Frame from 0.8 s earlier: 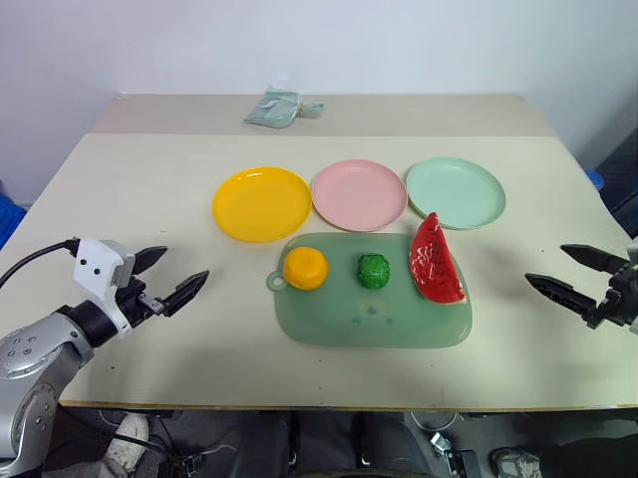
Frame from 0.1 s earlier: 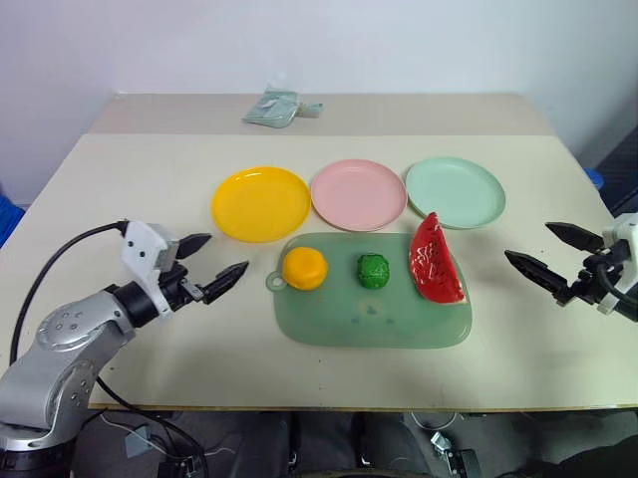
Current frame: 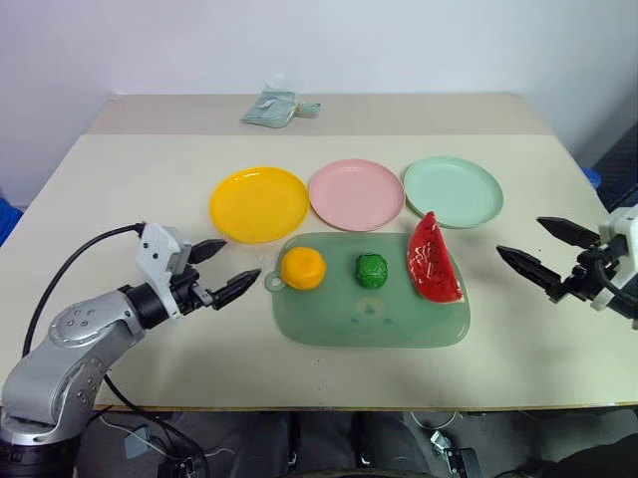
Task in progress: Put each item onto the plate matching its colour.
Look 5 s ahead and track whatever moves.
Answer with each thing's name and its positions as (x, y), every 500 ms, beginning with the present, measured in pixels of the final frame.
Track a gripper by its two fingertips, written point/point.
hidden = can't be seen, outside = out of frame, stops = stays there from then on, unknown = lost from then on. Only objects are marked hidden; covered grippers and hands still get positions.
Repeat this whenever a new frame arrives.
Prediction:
orange fruit: (305, 268) (305, 268) (306, 266) (300, 236) (268, 202) (255, 188) stops
round green vegetable: (374, 271) (374, 271) (374, 271) (374, 271) (374, 271) (374, 271) (374, 270) (398, 248) (439, 213) (468, 198) (471, 199)
left gripper: (227, 241)/(262, 269) (277, 242)/(299, 281) (289, 246)/(307, 281) (289, 224)/(306, 253) (261, 195)/(281, 211) (240, 188)/(269, 209) (265, 212)/(293, 246) (295, 233)/(317, 273) (309, 244)/(332, 287) (316, 250)/(338, 294) (307, 248)/(329, 290)
right gripper: (535, 218)/(495, 246) (376, 246)/(355, 298) (368, 254)/(345, 304) (364, 258)/(340, 305) (379, 239)/(350, 282) (386, 232)/(357, 273) (384, 242)/(357, 280) (404, 228)/(379, 260) (440, 192)/(418, 217) (466, 171)/(446, 188) (454, 211)/(441, 231)

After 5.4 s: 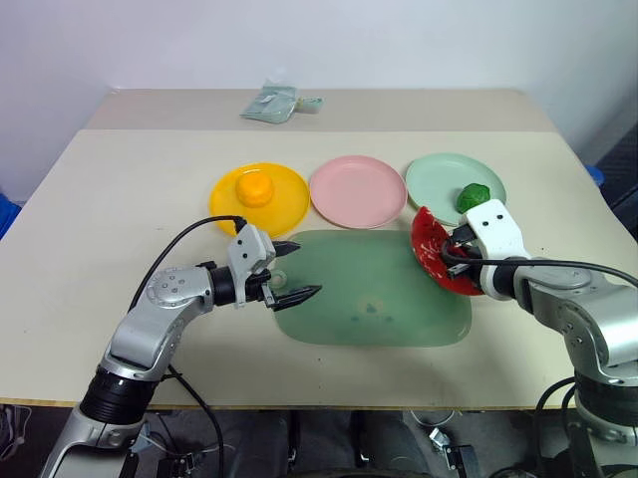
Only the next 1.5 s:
red watermelon slice: (442, 256) (380, 178) (362, 183) (364, 184)
left gripper: (301, 246)/(323, 287) (284, 242)/(308, 279) (250, 250)/(280, 281) (181, 266)/(222, 285)
right gripper: (445, 240)/(437, 263) (385, 164)/(374, 183) (403, 182)/(383, 204) (503, 229)/(472, 253)

